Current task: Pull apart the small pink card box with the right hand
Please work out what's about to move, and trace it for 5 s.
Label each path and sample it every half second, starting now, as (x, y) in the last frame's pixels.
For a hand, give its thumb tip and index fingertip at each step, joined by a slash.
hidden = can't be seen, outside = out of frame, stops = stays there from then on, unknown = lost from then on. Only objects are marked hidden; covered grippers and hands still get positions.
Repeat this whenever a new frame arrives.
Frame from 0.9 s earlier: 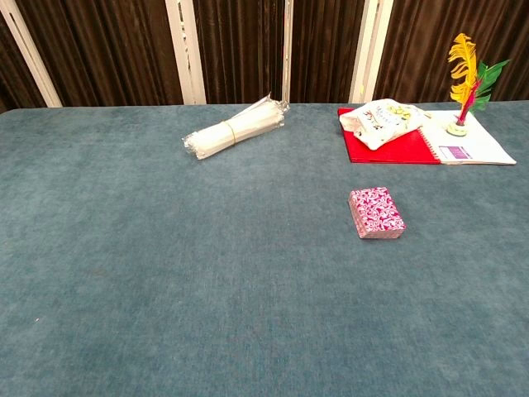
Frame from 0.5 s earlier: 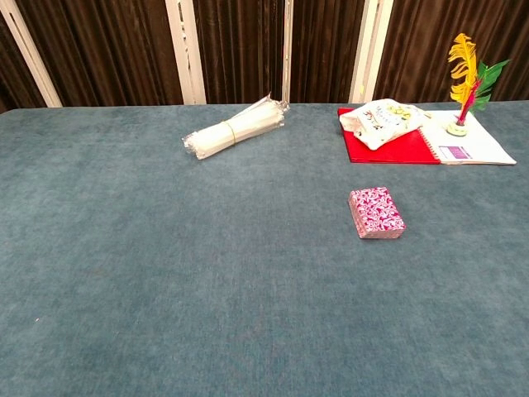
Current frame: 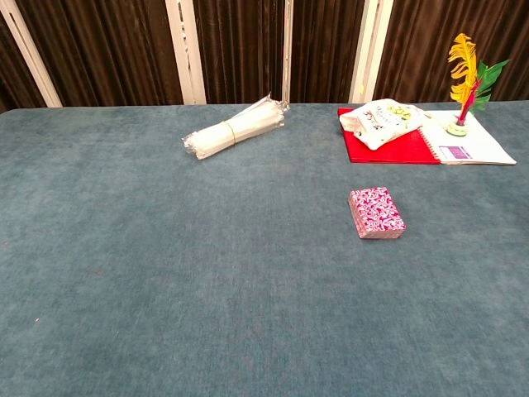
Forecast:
pink patterned card stack: (377, 212) (377, 212) (377, 212) (377, 212) (377, 212) (378, 215) (385, 199) (433, 202) (437, 214) (435, 216) (416, 207)
thin pink patterned card packet: (375, 217) (375, 217) (375, 217) (375, 217) (375, 217) (375, 218) (384, 201) (430, 204) (434, 217) stops
right robot hand: outside (495, 206)/(451, 122) (427, 224)/(388, 151) (390, 237)/(355, 173) (380, 240)/(352, 186) (378, 240)/(355, 196) (386, 224)/(364, 178) (433, 226)/(411, 180) (439, 241)/(413, 181) (437, 240)/(415, 188) (420, 233)/(397, 182)

